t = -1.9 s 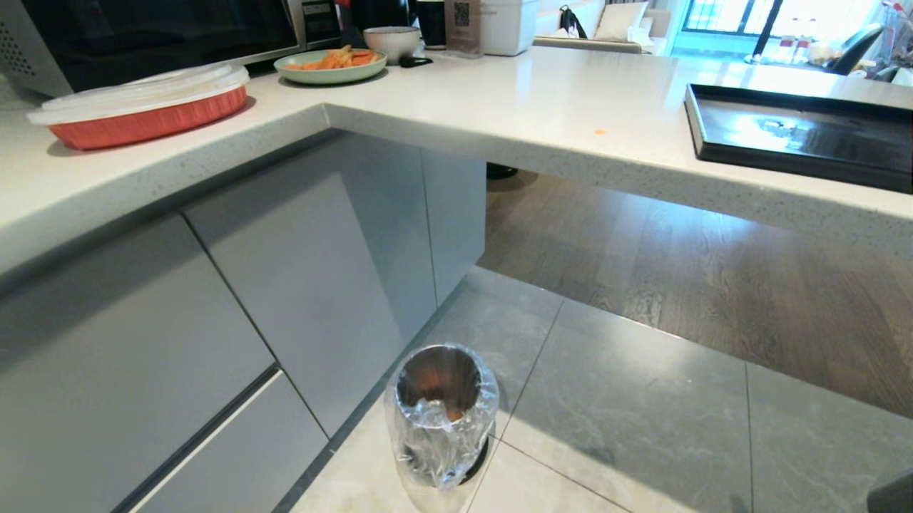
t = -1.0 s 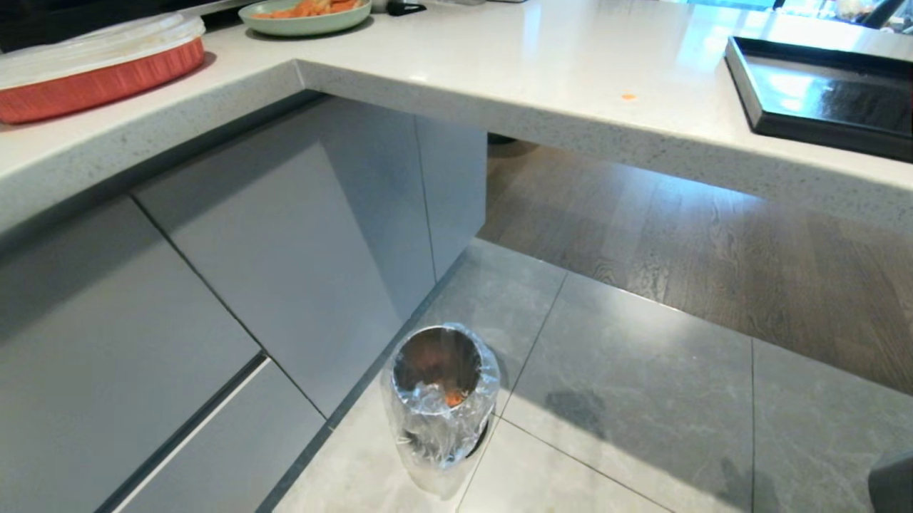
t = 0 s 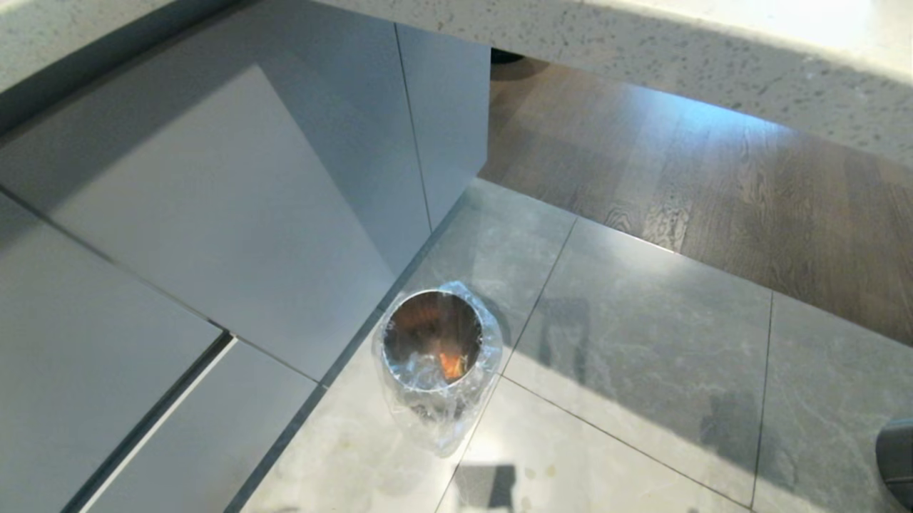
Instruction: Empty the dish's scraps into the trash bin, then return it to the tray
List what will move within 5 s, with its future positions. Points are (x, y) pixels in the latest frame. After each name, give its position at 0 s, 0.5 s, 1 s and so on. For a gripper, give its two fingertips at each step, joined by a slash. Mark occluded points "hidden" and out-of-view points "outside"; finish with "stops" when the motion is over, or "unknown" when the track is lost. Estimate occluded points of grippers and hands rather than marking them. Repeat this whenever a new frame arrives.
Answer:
light blue bowl: hidden hidden hidden hidden hidden (224, 512) (238, 512) (244, 512) stops

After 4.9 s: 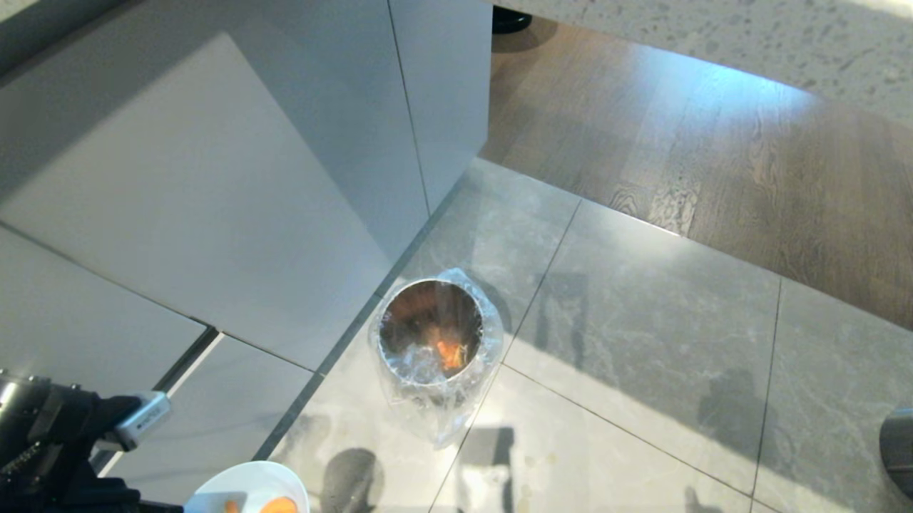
light blue bowl: (244, 512) (248, 498) (251, 482) (277, 465) (334, 425) (364, 393) (369, 382) (371, 366) (372, 352) (371, 342) (371, 332)
carrot slices and food scraps: (261, 512) (265, 500) (269, 487) (293, 471) (344, 426) (371, 392) (375, 382) (375, 365) (376, 351) (376, 341) (375, 331)
robot's left gripper: outside outside (196, 493)/(198, 493) (238, 454)/(240, 455) (299, 405)/(301, 406) (337, 365)/(339, 366) (334, 364)/(336, 365) (339, 343)/(340, 344) (341, 331)/(343, 332) (342, 322)/(343, 323) (342, 306)/(343, 307)

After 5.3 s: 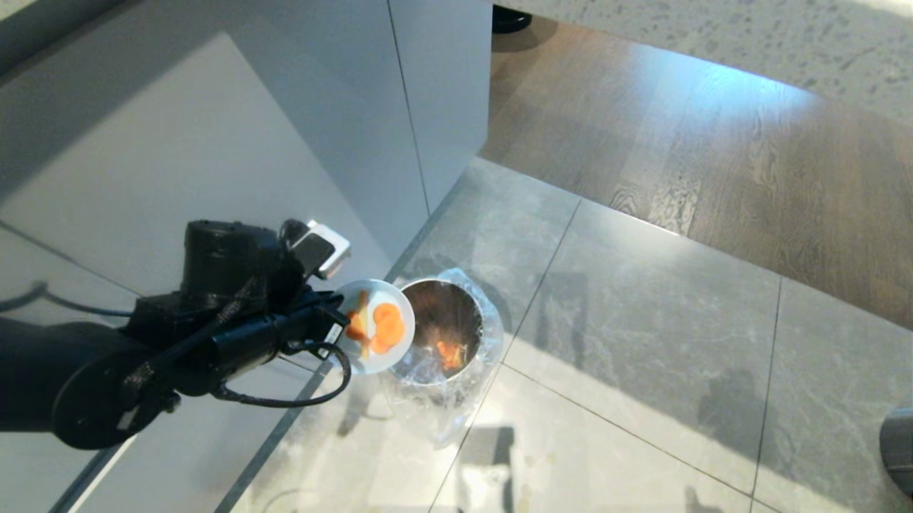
light blue bowl: (371, 326) (368, 324) (372, 318) (377, 311) (385, 298) (406, 285) (417, 273) (420, 261) (414, 255) stops
carrot slices and food scraps: (374, 326) (373, 324) (375, 318) (380, 310) (388, 296) (408, 285) (418, 275) (421, 263) (415, 258) stops
robot's left gripper: (341, 300)/(343, 301) (341, 296)/(342, 297) (344, 290)/(345, 291) (351, 286)/(352, 288) (371, 261)/(372, 263) (399, 248)/(400, 249) (407, 238)/(408, 239) (403, 234)/(403, 235) (400, 229)/(401, 231) (401, 225)/(401, 226) (412, 233)/(412, 234)

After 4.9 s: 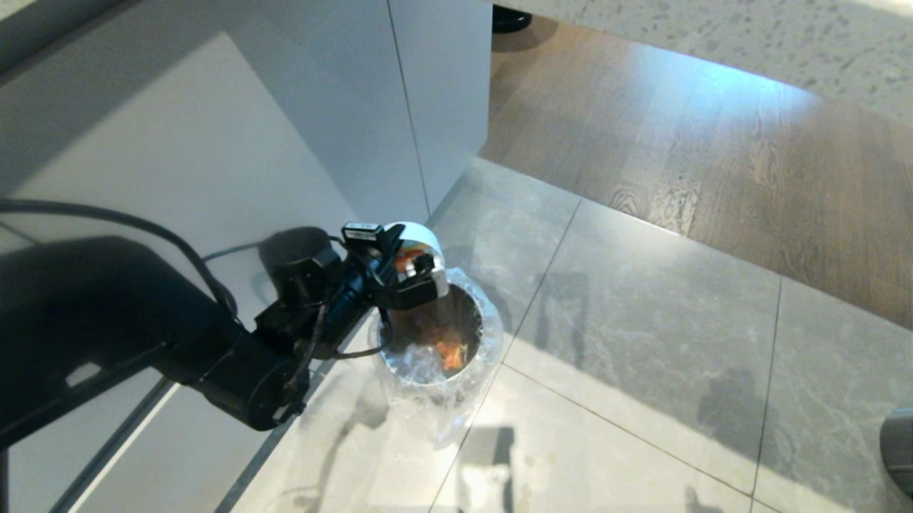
light blue bowl: (408, 255) (415, 249) (405, 243) (407, 235) (406, 224) (406, 220) (408, 217) (407, 213) (405, 205) (402, 199) (403, 210)
carrot slices and food scraps: (409, 262) (419, 258) (411, 260) (412, 259) (410, 247) (410, 241) (412, 237) (413, 234) (416, 237) (432, 314) (441, 350)
robot's left gripper: (407, 230)/(407, 231) (421, 224)/(421, 225) (409, 218)/(409, 220) (410, 208)/(410, 210) (407, 195)/(408, 197) (407, 193)/(407, 194) (406, 186)/(407, 187) (405, 181)/(406, 183) (405, 174)/(406, 176) (401, 164)/(401, 166) (403, 174)/(404, 176)

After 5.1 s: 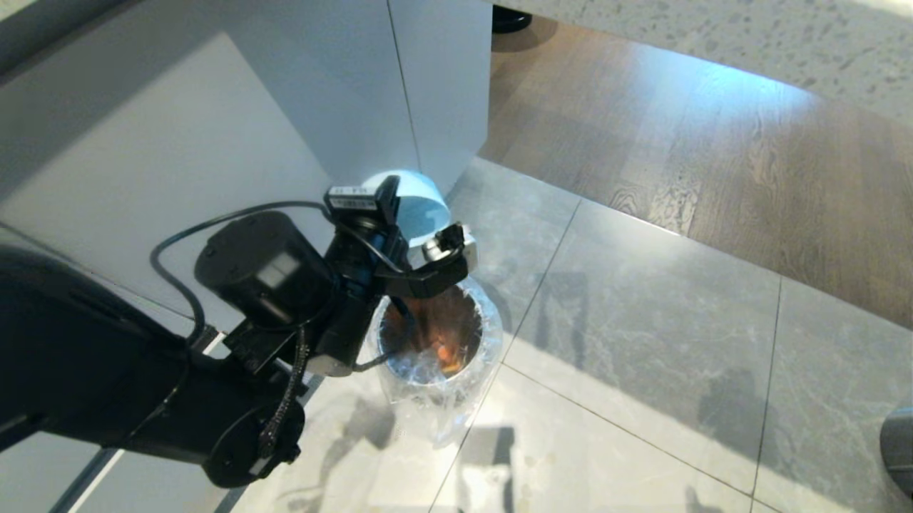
light blue bowl: (404, 215) (384, 298) (370, 319) (339, 275) (306, 257) (285, 274) (279, 320) (273, 367) (230, 419) (163, 460) (128, 512)
robot's left gripper: (401, 183)/(401, 185) (381, 266)/(382, 267) (351, 290)/(353, 291) (309, 241)/(311, 242) (270, 211)/(272, 213) (256, 233)/(259, 234) (270, 279)/(272, 280) (250, 317)/(252, 318) (190, 373)/(192, 374) (113, 425)/(116, 426) (76, 506)/(79, 507)

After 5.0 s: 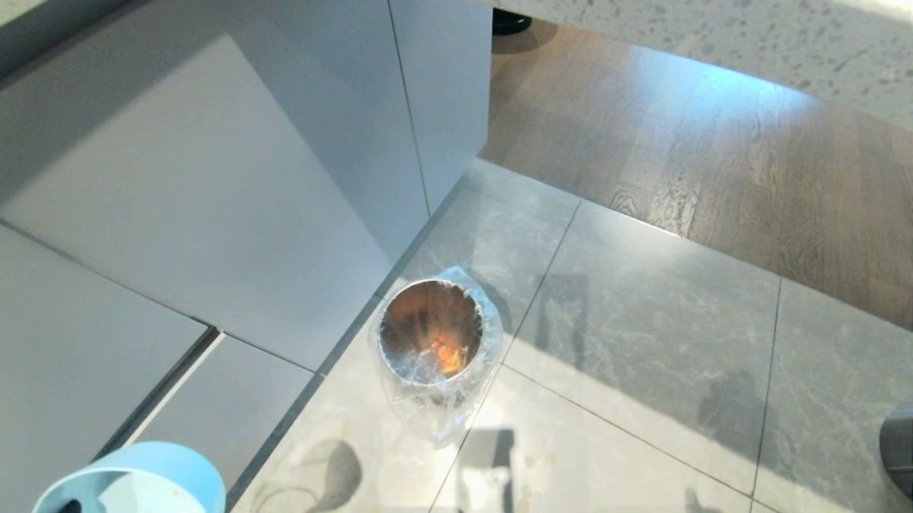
carrot slices and food scraps: (442, 351) (442, 351) (442, 351) (442, 351) (442, 351) (443, 354) (445, 366) (447, 383) (448, 400) (448, 408) (448, 415)
robot's left gripper: (76, 506)/(79, 507) outside outside stops

